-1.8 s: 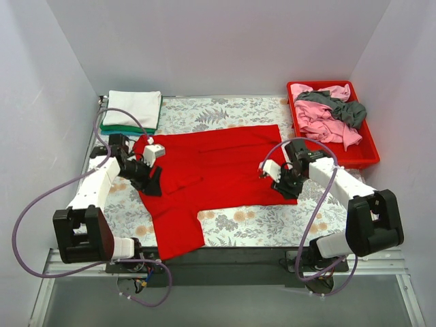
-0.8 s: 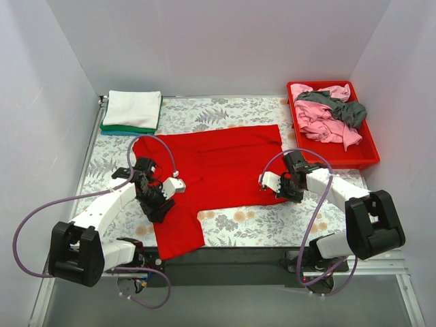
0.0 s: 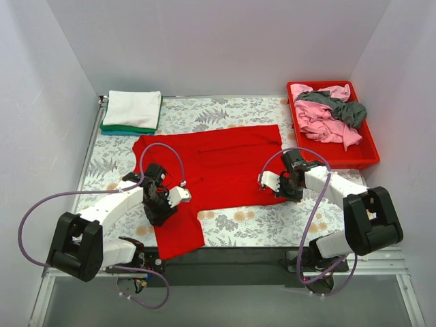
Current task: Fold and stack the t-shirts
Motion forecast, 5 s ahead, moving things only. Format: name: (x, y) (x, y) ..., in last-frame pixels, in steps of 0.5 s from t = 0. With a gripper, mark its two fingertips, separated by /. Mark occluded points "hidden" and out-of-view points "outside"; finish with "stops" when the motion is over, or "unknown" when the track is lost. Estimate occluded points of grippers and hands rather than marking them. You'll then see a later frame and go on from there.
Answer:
red t-shirt: (208, 179) (208, 179) (208, 179) (208, 180) (207, 181) (208, 172) (208, 164) stops
robot's left gripper: (159, 219)/(161, 225) (156, 219)/(159, 227) (156, 220)/(157, 222) (159, 219)/(159, 221) (151, 213)/(152, 215) (153, 178)/(154, 179) (153, 164)/(154, 165) (155, 161)/(156, 162) (155, 158)/(155, 159) (156, 156)/(156, 157) (150, 153)/(154, 158)
robot's right gripper: (290, 199)/(290, 199) (290, 199)/(290, 199) (290, 199)/(290, 199) (292, 197)/(292, 197) (293, 194)/(293, 194) (290, 177)/(290, 177) (285, 159)/(285, 159) (284, 157)/(284, 157) (283, 154)/(283, 154) (282, 154)/(282, 154) (281, 153)/(282, 144)

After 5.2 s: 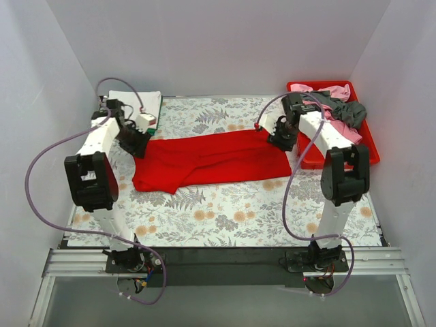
red t-shirt: (208, 161) (208, 161) (208, 161) (212, 162) (214, 167) (213, 171) (210, 171) stops
robot's left gripper: (137, 153)/(144, 158) (141, 186)/(148, 187) (141, 185)/(147, 186) (142, 189)/(143, 189) (132, 190)/(132, 190) (132, 185)/(136, 186) (138, 184)/(142, 184) (139, 185)/(143, 184) (138, 183)/(143, 182) (136, 185)/(141, 184) (138, 191)/(143, 190)
robot's right gripper: (282, 151)/(284, 142) (283, 177)/(285, 170) (282, 178)/(284, 171) (284, 175)/(284, 175) (290, 184)/(290, 184) (270, 179)/(273, 168) (201, 188)/(207, 182) (170, 204)/(177, 201) (169, 201)/(172, 200) (172, 199)/(172, 199) (173, 197)/(173, 197)

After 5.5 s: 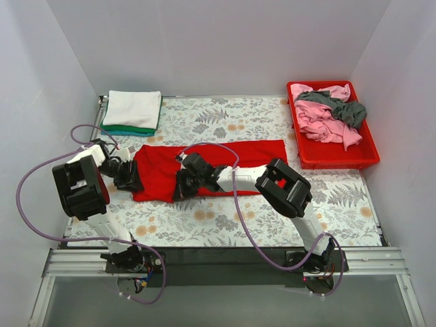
robot's left gripper: (136, 191)/(143, 190) (136, 191)/(138, 190) (133, 183)/(134, 183) (134, 172)/(135, 172) (143, 153)/(144, 153) (151, 141)/(152, 140) (153, 139)/(154, 139) (154, 152)/(158, 151) (156, 152)/(161, 151) (157, 152)/(162, 151) (160, 152)/(163, 152)
robot's right gripper: (173, 198)/(173, 198) (173, 199)/(173, 199) (172, 198)/(172, 198) (172, 187)/(172, 187) (180, 169)/(180, 169) (185, 162)/(185, 162) (189, 156)/(189, 156) (185, 166)/(185, 166) (188, 165)/(188, 165) stops

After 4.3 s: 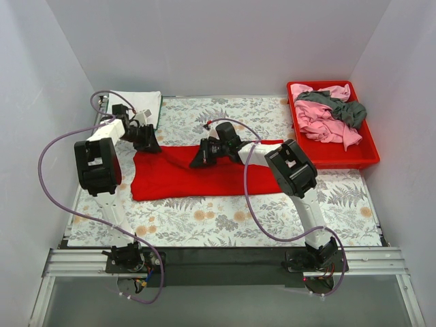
robot's left gripper: (156, 152)/(162, 151) (159, 152)/(163, 151) (160, 152)/(161, 152) (152, 145)/(153, 145) (151, 167)/(152, 167) (148, 176)/(151, 175) (153, 163)/(156, 162) (158, 166)/(160, 165) (158, 165)/(161, 165) (167, 161)/(169, 161) (168, 174)/(170, 174)
robot's right gripper: (190, 165)/(190, 165) (191, 166)/(191, 166) (191, 166)/(191, 166) (189, 164)/(189, 164) (188, 178)/(188, 178) (188, 182)/(192, 183) (190, 155)/(191, 155) (183, 176)/(183, 176) (198, 169)/(200, 169) (246, 147)/(247, 146) (265, 161)/(266, 160)

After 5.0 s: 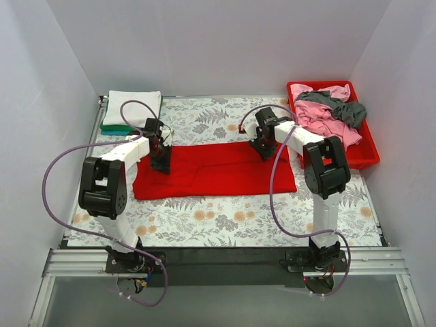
red t-shirt: (213, 170) (225, 174) (215, 175) (215, 175) (211, 180) (208, 184) (209, 179) (220, 162) (219, 157) stops
robot's left gripper: (168, 173)/(170, 173) (179, 166)/(181, 166) (190, 129)/(194, 129) (186, 118)/(191, 119) (189, 144)/(194, 144) (193, 154)/(197, 153) (198, 148)/(202, 147) (204, 132)/(207, 132) (204, 128)/(210, 127) (188, 95)/(204, 99) (180, 154)/(191, 175)
robot's right gripper: (265, 160)/(266, 159) (276, 178)/(277, 177) (248, 211)/(249, 209) (250, 210)/(250, 209) (229, 233)/(229, 232) (226, 165)/(226, 165) (225, 152)/(225, 152) (235, 136)/(235, 136) (232, 133)/(236, 132) (234, 104)/(248, 89) (242, 186)/(241, 164)

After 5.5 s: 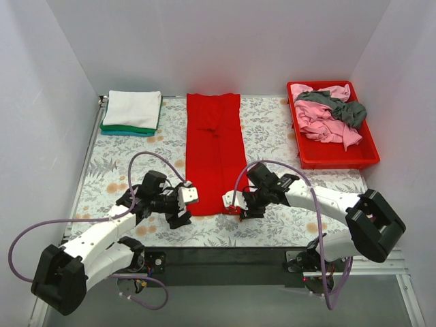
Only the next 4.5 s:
red t-shirt: (217, 157) (217, 157) (217, 159) (217, 161) (217, 158) (217, 148) (217, 142) stops
robot's left gripper: (188, 204)/(192, 222) (190, 206)/(193, 220) (195, 208)/(195, 212) (191, 219)/(191, 221) (192, 201)/(193, 203) (195, 160)/(195, 161) (194, 141)/(194, 142) (192, 136)/(194, 141) (182, 133)/(187, 140) (196, 169)/(199, 171)
robot's right gripper: (245, 218)/(242, 207) (242, 213)/(241, 207) (238, 208)/(238, 208) (238, 225)/(238, 225) (236, 203)/(236, 203) (235, 168)/(235, 168) (235, 148)/(235, 148) (234, 146)/(234, 139) (236, 135)/(238, 131) (230, 173)/(231, 172)

